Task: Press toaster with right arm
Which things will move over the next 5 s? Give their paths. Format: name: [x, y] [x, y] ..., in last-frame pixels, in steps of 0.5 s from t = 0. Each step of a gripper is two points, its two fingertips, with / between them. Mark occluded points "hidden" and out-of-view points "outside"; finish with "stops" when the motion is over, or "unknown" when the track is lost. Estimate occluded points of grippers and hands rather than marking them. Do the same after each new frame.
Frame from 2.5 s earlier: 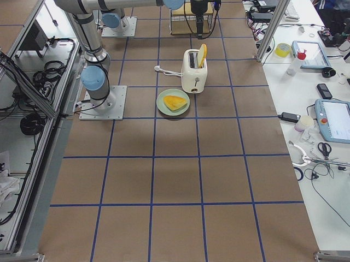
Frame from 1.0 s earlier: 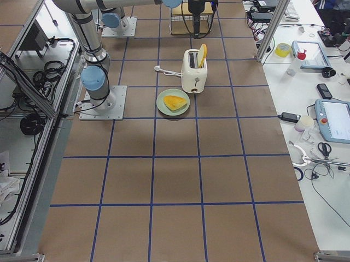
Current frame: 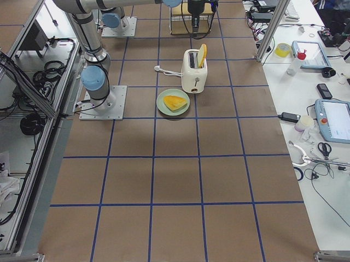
black robot gripper: [195, 37]/[196, 36] [196, 39]/[197, 38] [196, 47]/[197, 46] [196, 61]/[197, 60] [196, 73]/[197, 72] [196, 75]/[197, 74] [196, 78]/[197, 77] [196, 80]/[197, 79] stops

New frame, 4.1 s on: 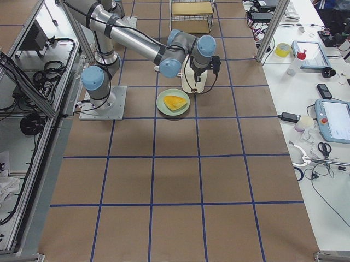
toaster lever: [197, 81] [197, 82] [197, 83] [197, 84] [196, 85] stops
black robot gripper: [196, 81]/[197, 80] [197, 82]/[198, 81] [197, 83]/[198, 82] [197, 84]/[198, 83] [197, 85]/[198, 84] [197, 86]/[198, 85] stops

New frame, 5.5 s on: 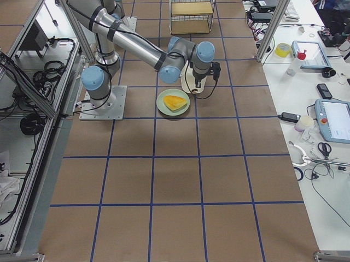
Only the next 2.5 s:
black robot gripper: [197, 87]/[198, 86] [198, 72]/[199, 71] [200, 57]/[200, 56] [198, 51]/[199, 50] [197, 45]/[198, 44] [196, 40]/[196, 39]

